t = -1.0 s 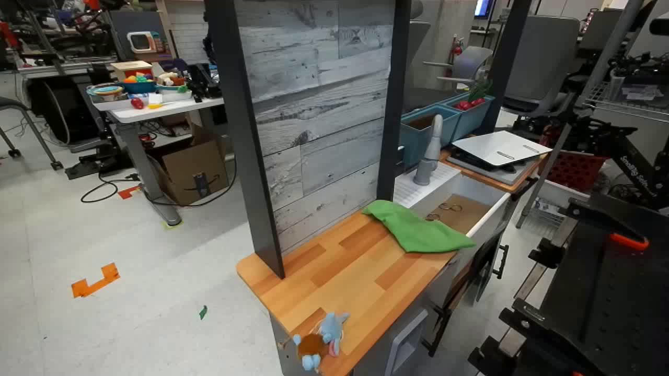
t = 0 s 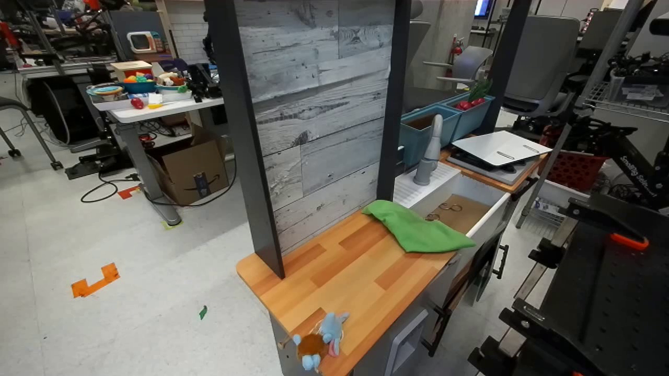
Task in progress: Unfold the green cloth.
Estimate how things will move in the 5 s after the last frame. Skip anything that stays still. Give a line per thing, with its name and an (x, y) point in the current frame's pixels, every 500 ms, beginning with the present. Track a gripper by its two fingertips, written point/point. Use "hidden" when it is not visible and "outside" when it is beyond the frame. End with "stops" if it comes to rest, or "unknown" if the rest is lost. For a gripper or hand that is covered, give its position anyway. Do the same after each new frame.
gripper: outside outside outside (611, 7)/(580, 0) (516, 97)/(476, 101) (501, 157)/(464, 166) (491, 194)/(456, 204) (490, 197)/(455, 208) (492, 206)/(457, 218) (486, 225)/(453, 238) (466, 226)/(435, 239)

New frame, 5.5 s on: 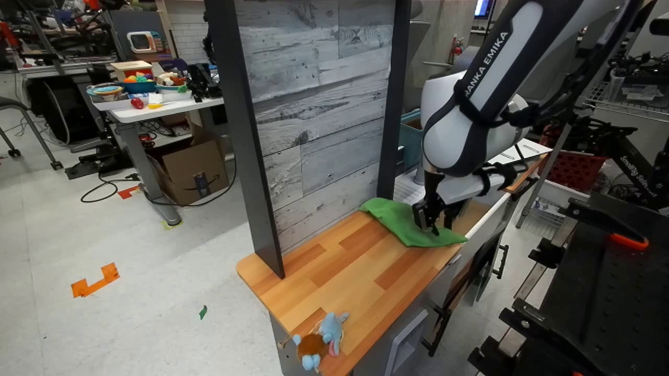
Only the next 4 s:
green cloth: (412, 225) (411, 224) (406, 221) (399, 217) (388, 221) (384, 233) (384, 237) (385, 235) (383, 230)
gripper: (448, 230)/(435, 235) (442, 231)/(440, 232) (443, 221)/(440, 221) (428, 203)/(425, 204) (386, 199)/(383, 200) (376, 214)/(373, 216) (374, 230)/(365, 237) (394, 225)/(368, 245) (426, 223)/(394, 246)

